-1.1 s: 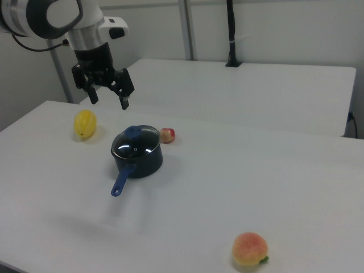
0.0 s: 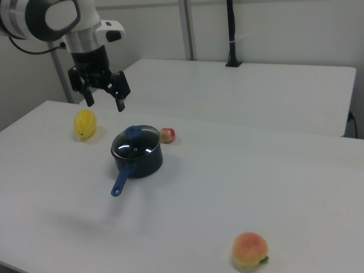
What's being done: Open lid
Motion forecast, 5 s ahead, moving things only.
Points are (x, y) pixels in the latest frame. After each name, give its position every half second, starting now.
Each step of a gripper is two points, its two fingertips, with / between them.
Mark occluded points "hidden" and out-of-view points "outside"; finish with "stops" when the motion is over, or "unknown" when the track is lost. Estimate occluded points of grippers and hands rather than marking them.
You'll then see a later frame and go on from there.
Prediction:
glass lid with blue knob: (135, 141) (135, 141) (135, 141) (135, 141) (135, 141) (135, 141) (133, 140) (131, 140) (129, 140) (123, 146) (116, 151)
gripper: (122, 110)/(93, 105) (118, 112)/(92, 108) (128, 109)/(104, 105) (137, 119)/(115, 114) (140, 131)/(119, 126) (143, 135)/(123, 132) (141, 136)/(128, 134) (140, 136)/(128, 134) (140, 132)/(127, 131) (138, 126)/(124, 125) (137, 124)/(121, 126)

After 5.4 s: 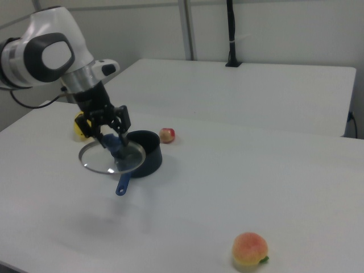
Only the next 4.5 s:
glass lid with blue knob: (112, 155) (90, 192) (87, 205) (87, 213) (94, 215) (98, 216) stops
gripper: (127, 144)/(109, 147) (106, 183)/(87, 186) (91, 200)/(73, 204) (100, 204)/(83, 207) (104, 203)/(89, 206) (104, 199)/(81, 203) (91, 173)/(68, 176) (62, 118)/(38, 117) (93, 103)/(70, 94) (112, 105)/(85, 99)

